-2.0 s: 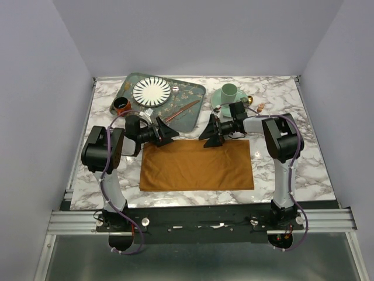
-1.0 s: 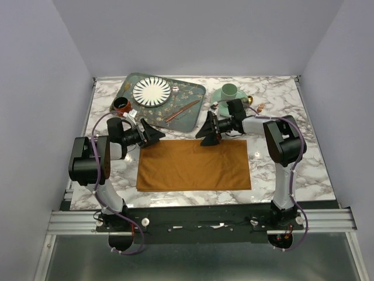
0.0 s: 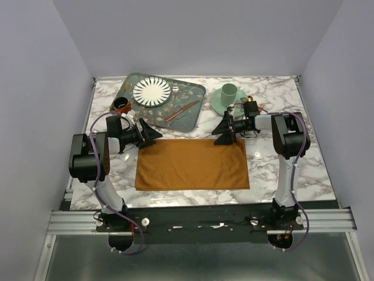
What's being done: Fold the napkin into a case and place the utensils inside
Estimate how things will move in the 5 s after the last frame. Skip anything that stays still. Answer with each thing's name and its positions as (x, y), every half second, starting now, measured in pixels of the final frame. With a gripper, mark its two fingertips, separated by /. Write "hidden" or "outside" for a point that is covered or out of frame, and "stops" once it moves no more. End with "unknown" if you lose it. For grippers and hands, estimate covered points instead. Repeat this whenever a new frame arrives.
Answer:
orange-brown cloth napkin: (192, 164) (192, 164) (192, 164) (192, 164) (192, 164) (193, 164) (193, 164) (195, 163) (205, 164) (210, 164) (210, 164)
robot's left gripper: (154, 141)/(161, 135) (153, 141)/(160, 134) (151, 139)/(159, 132) (131, 138)/(141, 137) (130, 162)/(140, 161) (138, 162)/(144, 162) (142, 159)/(142, 159) (155, 149)/(155, 149) (196, 151)/(196, 151) (212, 158)/(221, 158) (185, 144)/(193, 145)
robot's right gripper: (212, 134)/(215, 143) (222, 135)/(224, 144) (223, 135)/(226, 144) (224, 134)/(228, 140) (230, 150)/(241, 154) (232, 152)/(243, 156) (232, 152)/(244, 155) (233, 154)/(244, 158) (233, 155)/(244, 159) (235, 155)/(246, 158) (234, 144)/(243, 146)

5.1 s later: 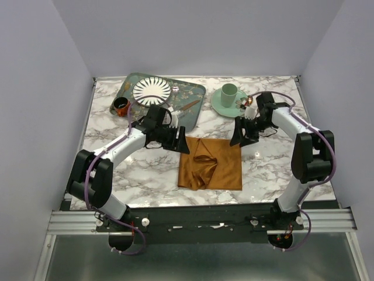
orange-brown cloth napkin: (210, 164) (210, 164) (210, 164) (210, 164) (210, 164) (210, 164) (210, 164) (210, 164) (210, 164) (210, 167) (210, 176)
robot's left gripper: (181, 150)/(189, 152) (157, 142)/(166, 140) (154, 142)/(163, 140) (154, 142)/(163, 140) (154, 142)/(163, 140) (154, 143)/(163, 140) (154, 143)/(163, 140) (153, 143)/(163, 141) (164, 147)/(174, 149) (168, 155)/(177, 159) (180, 158)/(187, 162)
robot's right gripper: (231, 145)/(240, 146) (201, 156)/(210, 147) (196, 157)/(202, 149) (206, 151)/(206, 151) (202, 153)/(210, 143) (196, 161)/(200, 154) (202, 156)/(202, 156) (221, 147)/(226, 143) (218, 138)/(226, 132) (221, 148)/(227, 143) (230, 167)/(236, 165)

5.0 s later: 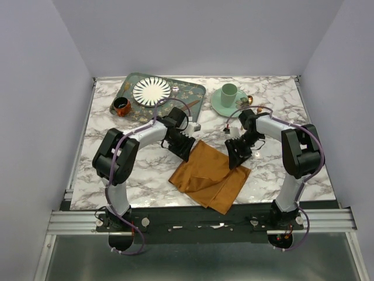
orange-brown cloth napkin: (210, 177) (209, 167) stops
robot's left gripper: (182, 157)/(188, 161) (200, 140)/(200, 140) (194, 131)/(200, 138) (188, 146)/(194, 153) (189, 150)/(195, 156) (191, 157)/(194, 160) (182, 171)/(183, 172) (182, 163)/(184, 175) (192, 171)/(194, 183) (195, 175)/(197, 183) (194, 177)/(194, 182)

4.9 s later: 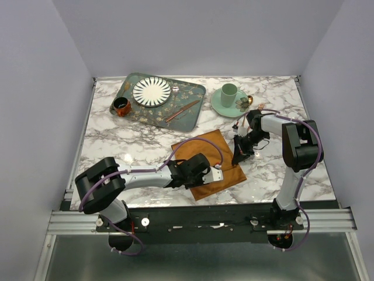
robot's left gripper: (194, 177)/(195, 182) (194, 178)/(194, 179) (194, 177)/(194, 177) (199, 181)/(199, 181) (200, 191)/(200, 191) (199, 184)/(199, 184) (200, 186)/(200, 186) (200, 191)/(200, 191) (201, 192)/(201, 192) stops
robot's right gripper: (233, 164)/(233, 164) (233, 164)/(233, 164) (232, 162)/(232, 162) (235, 161)/(235, 161) (238, 170)/(238, 170) (236, 162)/(236, 162) (238, 163)/(238, 163) (238, 169)/(238, 169) (239, 168)/(239, 168) (240, 164)/(240, 164) (239, 163)/(242, 163)

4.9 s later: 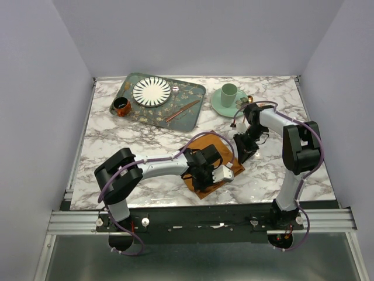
robot's left gripper: (204, 190)/(204, 190) (204, 191)/(204, 191) (204, 191)/(204, 191) (204, 190)/(204, 190) (210, 188)/(210, 188) (205, 177)/(208, 187) (184, 145)/(190, 150) (162, 123)/(176, 132) (179, 124)/(192, 128) (196, 148)/(205, 146) (190, 152)/(197, 146)
robot's right gripper: (239, 163)/(241, 163) (239, 164)/(243, 163) (239, 165)/(241, 164) (239, 163)/(239, 163) (242, 160)/(242, 160) (241, 161)/(243, 161) (240, 161)/(242, 161) (233, 140)/(244, 135) (210, 102)/(218, 102) (197, 130)/(203, 135) (197, 135)/(203, 142)

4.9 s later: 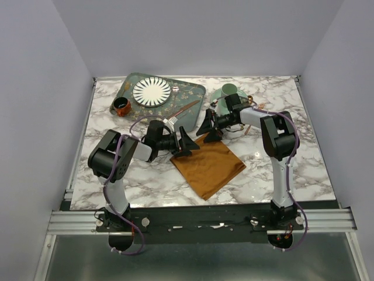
robot's left gripper: (191, 152)/(199, 147) (184, 156)/(191, 150) (184, 156)/(191, 149) (184, 156)/(191, 150) (187, 150)/(194, 146) (187, 153)/(195, 148) stops
robot's right gripper: (197, 135)/(203, 142) (197, 135)/(203, 142) (186, 136)/(192, 143) (192, 131)/(197, 140) (199, 133)/(203, 141) (207, 148)/(211, 157) (212, 148)/(215, 156) (220, 159)/(223, 167) (224, 160)/(228, 168) (222, 166)/(228, 175) (223, 162)/(228, 171)

